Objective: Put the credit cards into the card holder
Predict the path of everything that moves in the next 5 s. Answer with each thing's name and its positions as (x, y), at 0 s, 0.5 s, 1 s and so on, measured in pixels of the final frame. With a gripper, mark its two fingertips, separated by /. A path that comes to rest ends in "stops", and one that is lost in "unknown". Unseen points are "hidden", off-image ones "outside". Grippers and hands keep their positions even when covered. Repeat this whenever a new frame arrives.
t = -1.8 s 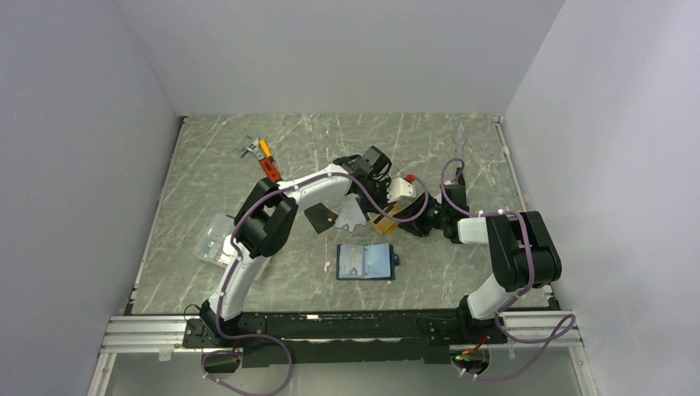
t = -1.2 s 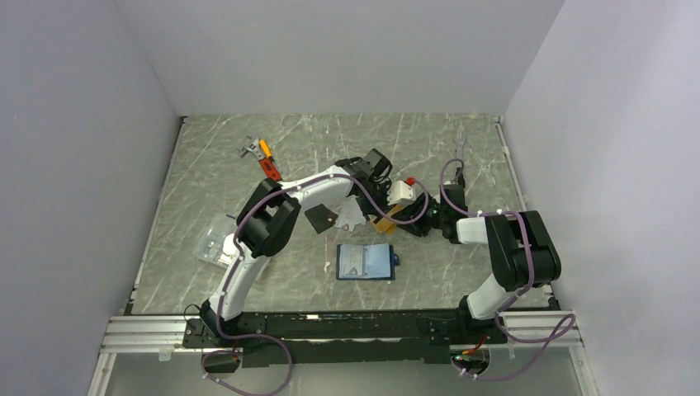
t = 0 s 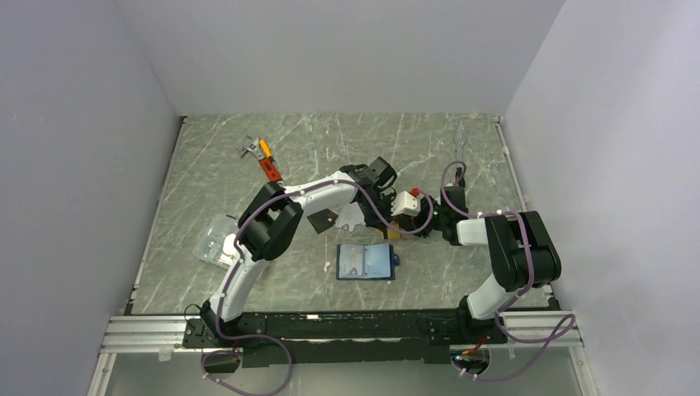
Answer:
gold credit card with black stripe: (390, 224) (392, 227) (390, 228) (388, 223) (388, 218) (386, 208) (380, 207) (375, 205) (374, 202) (372, 207) (369, 213)
robot's left gripper: (385, 231)/(385, 231) (388, 232)/(388, 232) (388, 230)/(388, 230) (387, 222)/(387, 227) (365, 191)/(371, 205) (373, 207)/(375, 212) (375, 211)/(374, 212) (375, 206)/(375, 206) (375, 203)/(375, 203) stops
robot's right gripper: (394, 218)/(398, 223) (396, 223)/(399, 228) (395, 229)/(396, 230) (395, 224)/(395, 224) (396, 221)/(397, 221) (391, 207)/(391, 207) (385, 206)/(385, 206) (382, 204)/(382, 205) (376, 203)/(376, 204) (373, 205)/(373, 205) (371, 212)/(371, 212)

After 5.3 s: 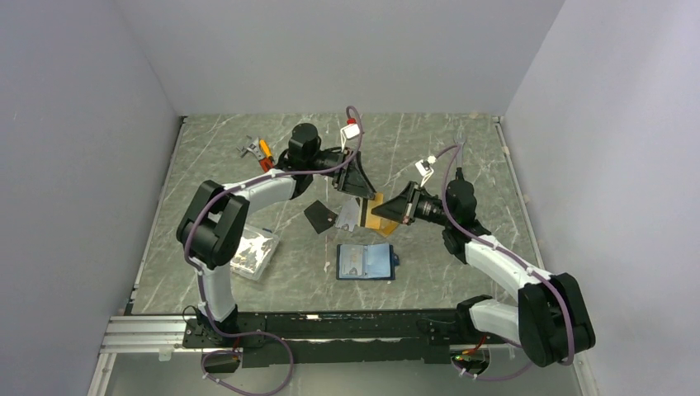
gold credit card with black stripe: (371, 211) (380, 208) (385, 227) (394, 253) (401, 254) (401, 253) (397, 257) (395, 260) (395, 260) (391, 259) (386, 260)
robot's left gripper: (376, 196)/(374, 198) (374, 195)/(373, 197) (365, 202)/(366, 206) (341, 249)/(342, 256) stops
robot's right gripper: (373, 209)/(373, 209) (383, 200)/(383, 200) (388, 218)/(388, 218) (395, 252)/(395, 252) (399, 251)/(400, 251) (398, 250)/(399, 250) (396, 253)/(396, 253) (393, 258)/(393, 258) (394, 257)/(394, 257) (389, 257)/(390, 257) (387, 258)/(387, 258)

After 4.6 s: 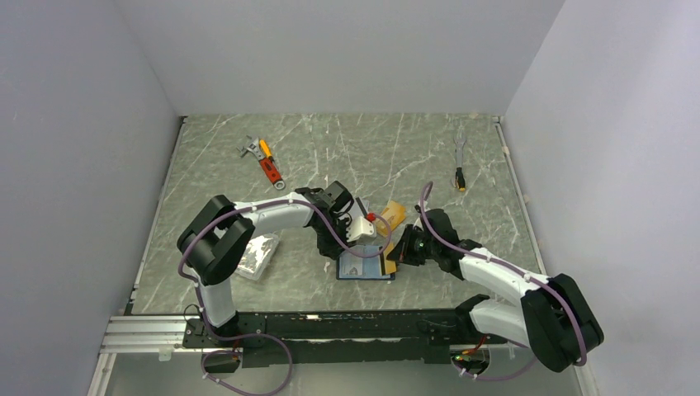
robot's left gripper: (337, 255)/(337, 259) (345, 244)/(345, 248) (365, 250)/(365, 254) (369, 251)/(369, 255) (368, 254)/(368, 258) (374, 249)/(374, 253) (368, 256)/(367, 260) stops

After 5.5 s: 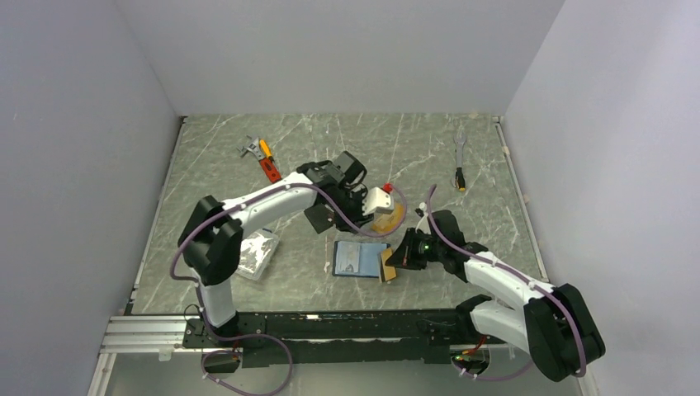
gold credit card with black stripe: (387, 265) (383, 263) (379, 261) (375, 259) (371, 263) stops
robot's left gripper: (358, 225)/(358, 234) (333, 232)/(333, 239) (331, 232)/(331, 239) (341, 245)/(340, 252) (337, 251)/(336, 257) (333, 247)/(333, 254) stops
robot's right gripper: (387, 262)/(387, 262) (376, 254)/(376, 254) (366, 253)/(366, 253) (373, 255)/(373, 255) (371, 260)/(371, 260) stops

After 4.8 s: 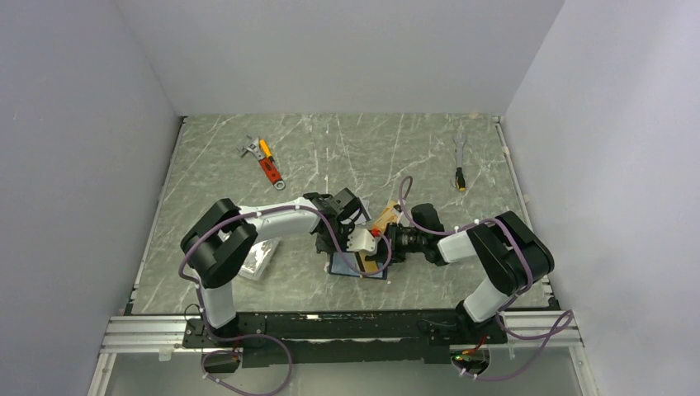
blue open card holder: (359, 259) (362, 259) (364, 259) (365, 258) (366, 258) (372, 258) (378, 257) stops
robot's left gripper: (331, 251)/(331, 253) (333, 254)/(332, 256) (334, 257)/(333, 258) (334, 258)/(334, 260) (335, 259)/(334, 260) (335, 259)/(335, 259) (341, 260)/(341, 261) (352, 253)/(352, 254) stops
robot's right gripper: (366, 257)/(366, 258) (367, 255)/(367, 255) (367, 254)/(367, 254) (366, 253)/(366, 253) (364, 254)/(364, 254) (369, 249)/(381, 254) (365, 251)/(379, 255) (360, 252)/(376, 255) (362, 253)/(377, 258) (373, 258)/(382, 262) (383, 254)/(386, 255)

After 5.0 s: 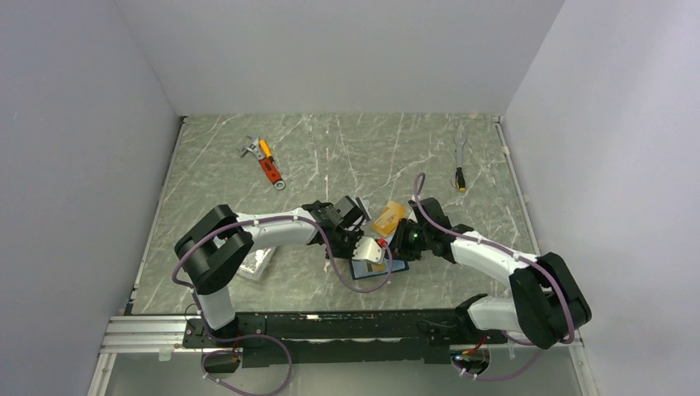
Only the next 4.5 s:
robot's left gripper: (347, 256)/(347, 256) (347, 256)/(347, 256) (346, 255)/(346, 255) (346, 254)/(346, 254) (345, 254)/(345, 254) (333, 228)/(333, 231) (298, 172)/(308, 204) (285, 179)/(290, 185) (308, 204)/(308, 204) (318, 209)/(318, 209)
robot's right gripper: (384, 254)/(386, 255) (385, 255)/(385, 255) (374, 259)/(375, 259) (374, 253)/(374, 253) (372, 250)/(374, 250) (373, 229)/(396, 233) (378, 204)/(402, 213) (348, 180)/(367, 183) (324, 187)/(336, 188) (322, 205)/(332, 205)

